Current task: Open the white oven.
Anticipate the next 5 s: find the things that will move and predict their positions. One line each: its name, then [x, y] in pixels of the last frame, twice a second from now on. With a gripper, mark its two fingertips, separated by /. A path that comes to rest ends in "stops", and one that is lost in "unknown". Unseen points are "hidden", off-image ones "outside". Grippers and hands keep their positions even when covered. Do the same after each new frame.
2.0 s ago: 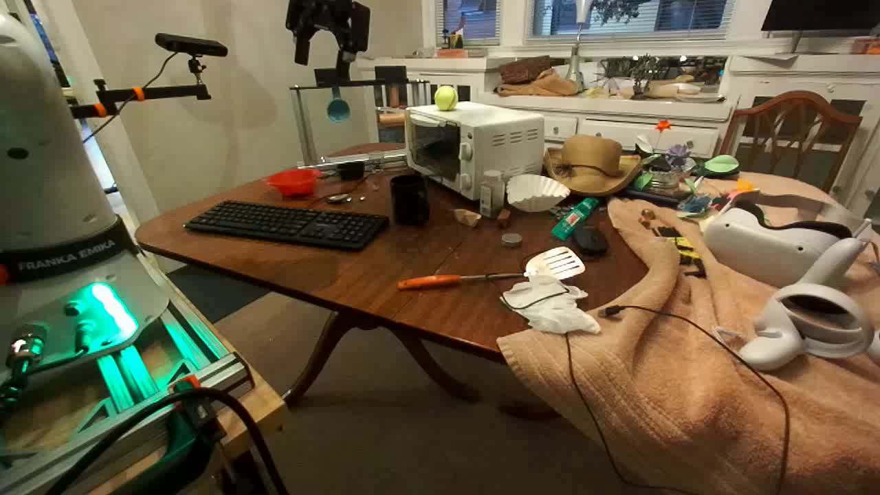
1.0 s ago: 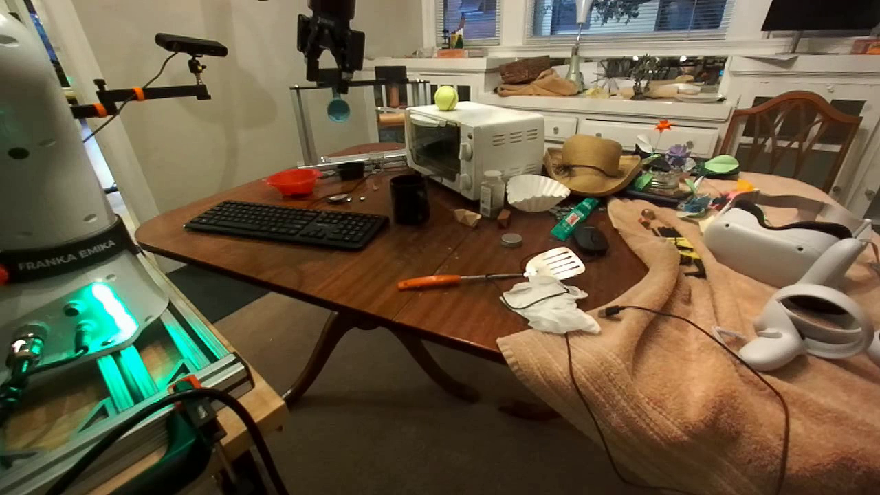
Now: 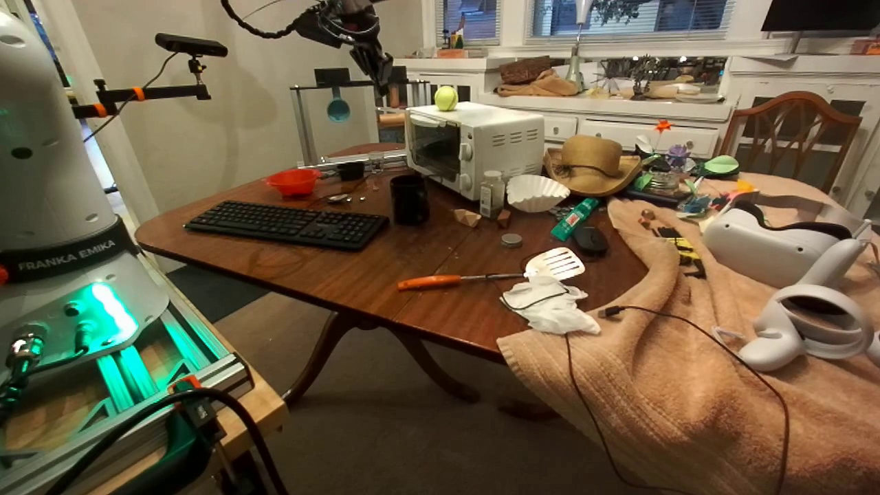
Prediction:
white oven's glass door: [435, 147] [435, 147] [435, 147] [435, 147] [435, 147] [435, 147] [435, 147] [434, 147] [430, 148] [424, 152] [417, 159]
gripper: [384, 94]/[384, 94] [402, 101]/[402, 101] [408, 103]/[407, 103] [412, 102]/[412, 102] [430, 105]/[430, 105] [433, 112]/[433, 112] [431, 114]/[431, 114] [427, 116]/[427, 116] [421, 119]/[421, 119] [410, 127]/[409, 127] [398, 139]/[397, 139]

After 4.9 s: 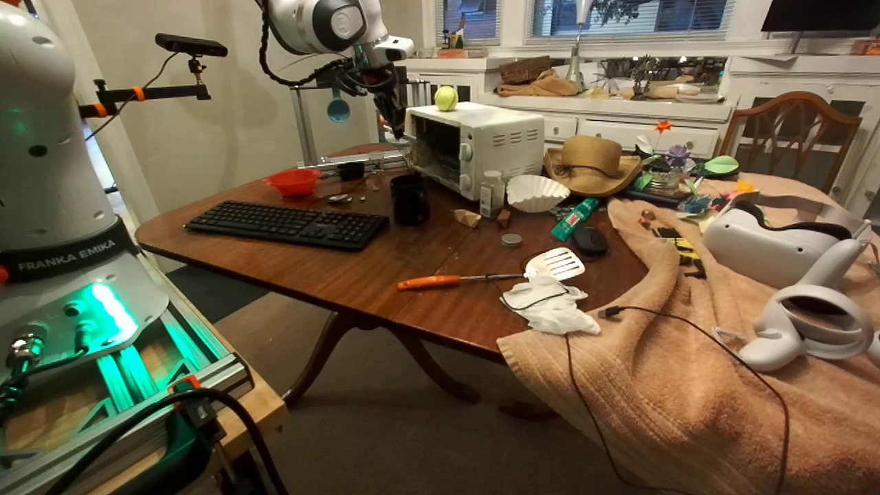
white oven's glass door: [418, 158] [414, 167] [410, 176] [408, 184] stops
gripper: [399, 137]/[399, 137] [389, 153]/[389, 153] [383, 169]/[383, 169] [382, 181]/[382, 181] [382, 182]/[382, 182] [379, 165]/[379, 165] [389, 155]/[389, 155] [401, 169]/[401, 169] [408, 180]/[408, 180] stops

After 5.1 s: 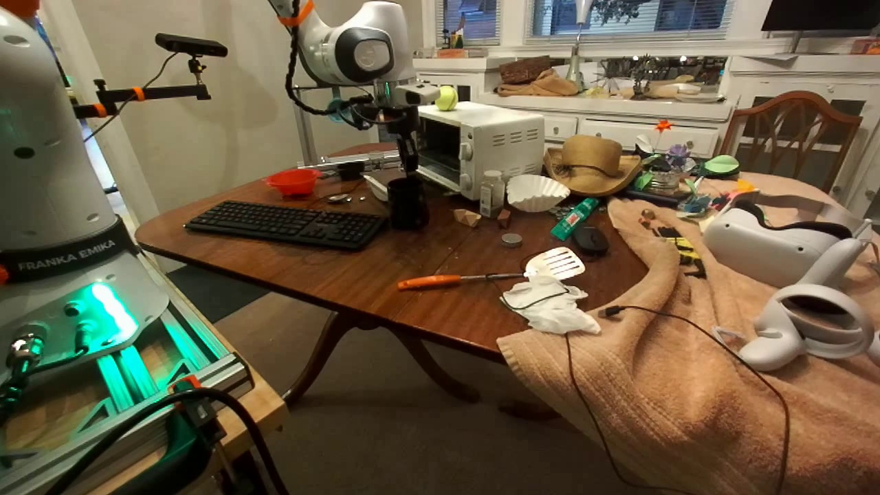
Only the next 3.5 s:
gripper: [413, 184]/[413, 184] [412, 185]/[412, 185] [414, 187]/[414, 187] [413, 188]/[412, 188] [401, 169]/[400, 169] [397, 142]/[393, 137] [400, 110]/[385, 101] [400, 108]/[384, 100]

